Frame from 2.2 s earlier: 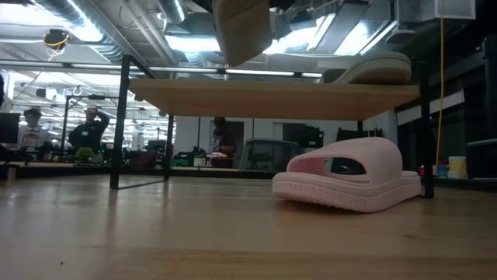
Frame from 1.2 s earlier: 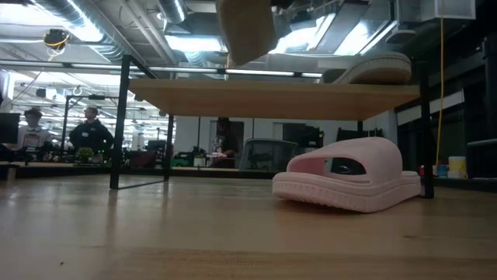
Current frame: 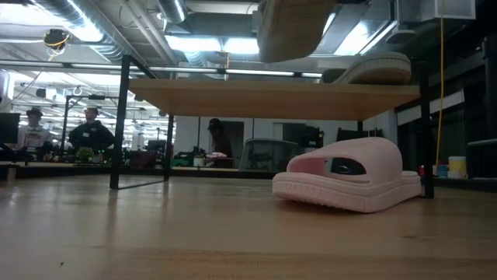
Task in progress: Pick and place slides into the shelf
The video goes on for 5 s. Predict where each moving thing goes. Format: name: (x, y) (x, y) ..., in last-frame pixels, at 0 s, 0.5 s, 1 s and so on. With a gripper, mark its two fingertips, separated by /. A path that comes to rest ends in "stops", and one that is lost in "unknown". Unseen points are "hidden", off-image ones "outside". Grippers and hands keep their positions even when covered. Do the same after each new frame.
grey slide with cream sole: (293, 24) (295, 30) (296, 34) (297, 39) (297, 43) (295, 48) (292, 53) (289, 56) stops
robot's right gripper: outside outside (294, 8)/(294, 8) (292, 20)/(292, 20) (293, 26)/(293, 25) (291, 31)/(292, 31) (290, 37)/(290, 37) (287, 42)/(287, 42) (284, 43)/(285, 43) (284, 44)/(285, 44) (287, 49)/(287, 49)

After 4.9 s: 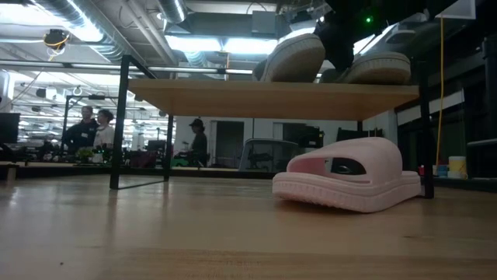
robot's right gripper: (286, 49)/(286, 48) (288, 53)/(288, 52) (287, 51)/(288, 50) (286, 52)/(288, 50) (280, 21)/(282, 19) (295, 11)/(295, 11) outside outside outside (330, 11)/(330, 12) outside

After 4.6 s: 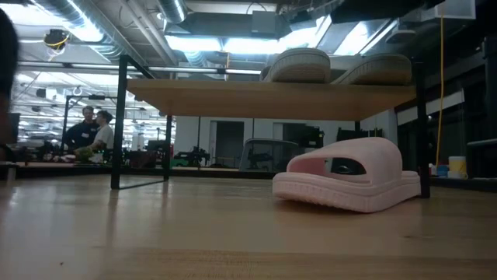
robot's left gripper: outside outside outside outside outside outside (160, 0)/outside outside outside outside (89, 20)/(82, 15)
robot's right gripper: (329, 8)/(329, 8) outside outside (350, 20)/(350, 20) (341, 44)/(341, 45) (336, 47)/(336, 52) (335, 95)/(335, 96) (311, 87)/(314, 89) (280, 59)/(285, 60) (283, 78)/(288, 77) (290, 70)/(295, 70)

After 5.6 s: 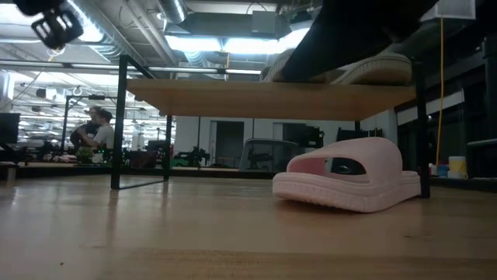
robot's left gripper: (57, 2)/outside (25, 42)/(25, 42) (28, 34)/(27, 33) (18, 31)/(17, 30) (4, 65)/(4, 64) outside outside outside outside outside outside
robot's right gripper: (283, 70)/(289, 71) (273, 70)/(279, 70) (272, 71)/(278, 71) stops

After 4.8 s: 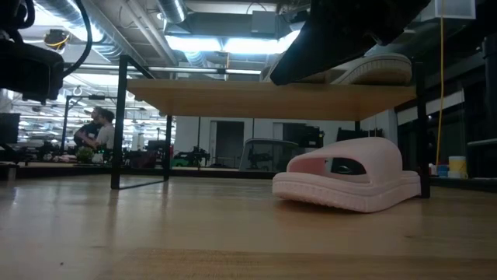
pink slide: hidden hidden hidden (9, 132) (74, 111) (138, 90) (185, 64) (198, 41) (201, 36) (203, 31) (199, 21)
robot's left gripper: outside outside outside outside outside (82, 10)/(82, 10) (121, 8)/(121, 8) outside outside outside outside
robot's right gripper: (273, 74)/(279, 74) (273, 74)/(279, 74) (273, 74)/(279, 74) (273, 74)/(279, 74) (272, 73)/(278, 73) (242, 9)/(249, 15) outside outside outside outside outside

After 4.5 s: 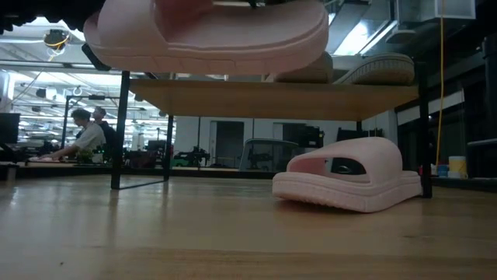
pink slide: (203, 31) (199, 21) (198, 11) (210, 2) (204, 4) (234, 0) (258, 2) (262, 3) (255, 3) (251, 1) (248, 0)

